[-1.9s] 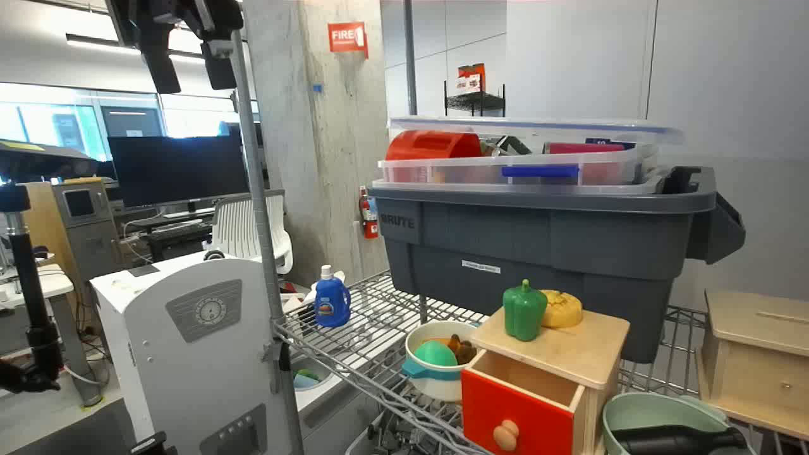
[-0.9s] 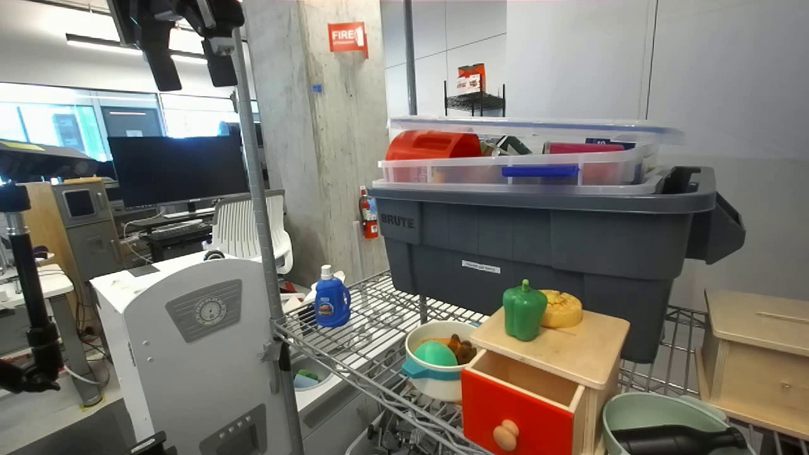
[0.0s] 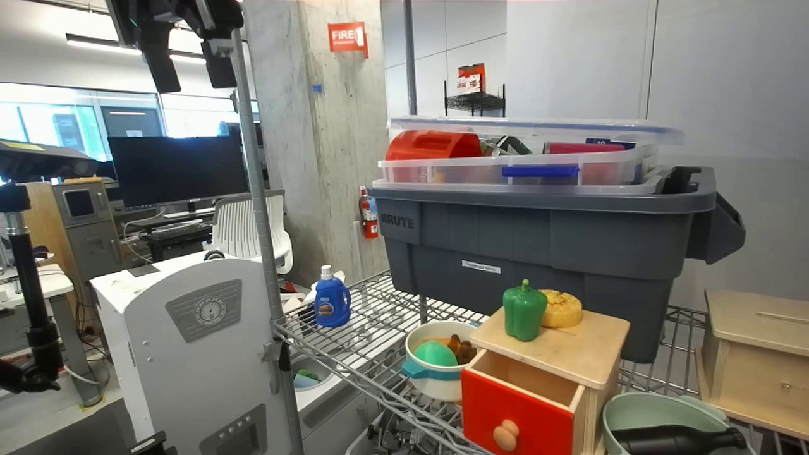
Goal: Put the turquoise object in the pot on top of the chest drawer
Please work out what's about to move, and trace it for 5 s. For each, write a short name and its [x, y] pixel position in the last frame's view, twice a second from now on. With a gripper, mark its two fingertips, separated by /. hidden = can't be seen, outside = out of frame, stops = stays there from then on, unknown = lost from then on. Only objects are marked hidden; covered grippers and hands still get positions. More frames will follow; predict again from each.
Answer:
gripper: [222, 88]/[172, 92] [217, 101]/[168, 104] [246, 97]/[198, 116] [280, 54]/[225, 94] [266, 85]/[202, 95] [265, 81]/[199, 87] [265, 81]/[199, 87] [265, 81]/[199, 87] [265, 81]/[199, 87] [281, 76]/[215, 84] [340, 136]/[273, 134]

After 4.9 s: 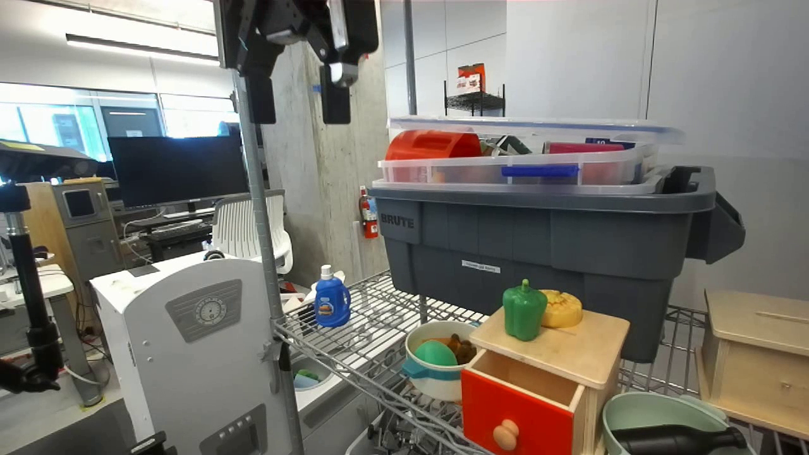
gripper: [333, 124]/[265, 123] [390, 215]/[319, 204] [449, 269]/[370, 259] [441, 310]/[364, 291] [439, 308]/[363, 289] [439, 310]/[362, 291] [446, 335]/[371, 314] [454, 365]/[386, 346] [455, 343]/[389, 331] [451, 326]/[388, 316] [473, 317]/[411, 309]

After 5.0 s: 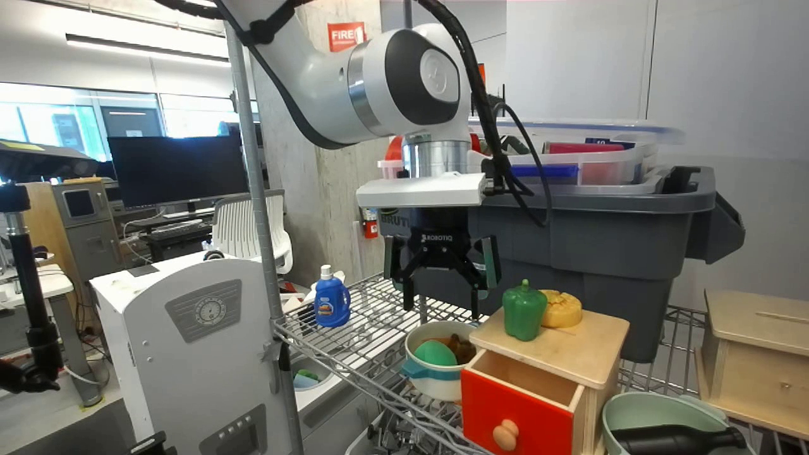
turquoise plush ball: [435, 358] [435, 358] [435, 358] [435, 358] [435, 358] [435, 358] [434, 358] [431, 360] [407, 356] [393, 347] [392, 350]
white pot with teal handles: [442, 360] [442, 360] [442, 360] [442, 360] [442, 360] [442, 360] [442, 361] [439, 363] [422, 360] [403, 352] [402, 351]
brown plush toy: [461, 350] [461, 350] [461, 350] [461, 350] [461, 350] [461, 350] [461, 351] [458, 353] [437, 351] [411, 342] [409, 341]
gripper: [473, 317]/[411, 309] [467, 322]/[409, 314] [461, 322]/[404, 314] [473, 325]/[416, 317] [471, 343]/[415, 334] [464, 342]/[414, 334] [445, 347]/[425, 344] [429, 346]/[429, 345] [400, 342]/[400, 342] [381, 332]/[380, 332] [378, 321]/[378, 321]

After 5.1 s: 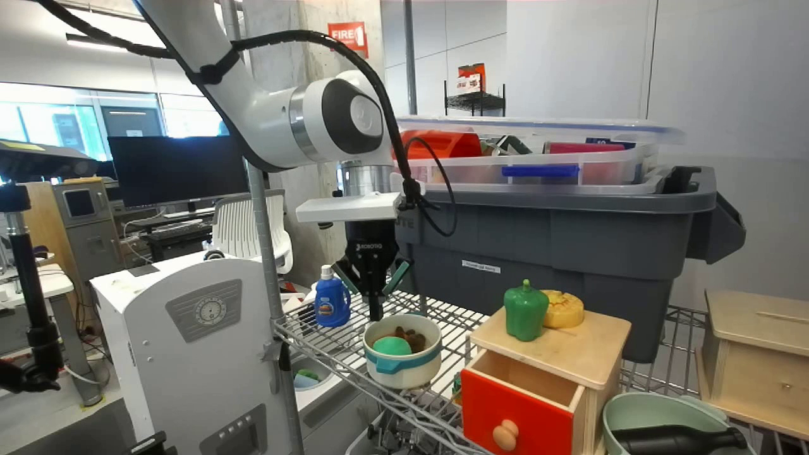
gripper: [377, 319]/[376, 319] [384, 317]/[358, 316] [406, 313]/[353, 311] [410, 317]/[357, 314] [428, 320]/[374, 317] [426, 328]/[373, 324] [424, 338]/[373, 333] [407, 345]/[385, 343] [392, 346]/[391, 346] [389, 343]/[389, 343] [379, 335]/[379, 335]

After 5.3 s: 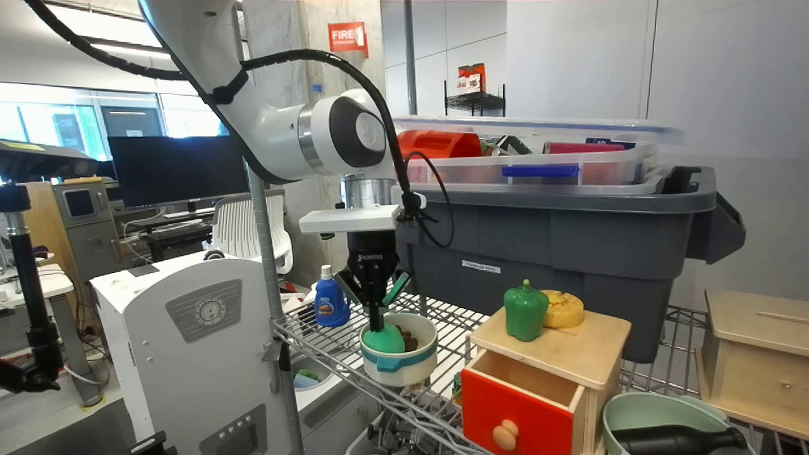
turquoise plush ball: [383, 341] [379, 332] [375, 324] [377, 305] [386, 279] [401, 259] [433, 257] [477, 253] [491, 261] [494, 272] [493, 283]
gripper: [377, 329]/[376, 329] [372, 316]/[372, 316] [369, 307]/[368, 307] [369, 290]/[368, 290] [377, 263]/[376, 263] [387, 237]/[386, 237] [421, 238]/[420, 238] [467, 229]/[466, 229] [488, 230]/[487, 230] [482, 265]/[481, 265] [480, 267]/[479, 267]

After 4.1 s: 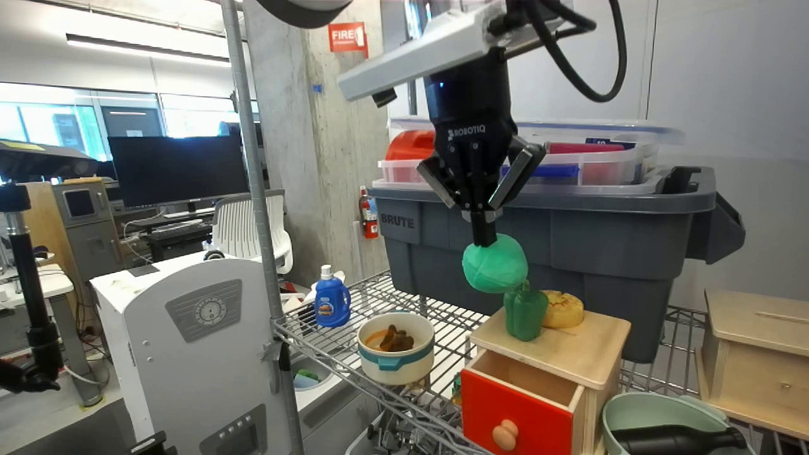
turquoise plush ball: [494, 263] [494, 275] [493, 286] [494, 298] [511, 314] [545, 326] [578, 313] [584, 289] [587, 296] [588, 311] [589, 326]
gripper: [486, 243]/[485, 243] [481, 265]/[480, 265] [482, 268]/[481, 268] [485, 279]/[484, 279] [500, 292]/[499, 292] [533, 308]/[532, 307] [571, 291]/[569, 290] [576, 265]/[575, 265] [580, 276]/[579, 276] [587, 283]/[572, 280] [608, 281]/[545, 272]

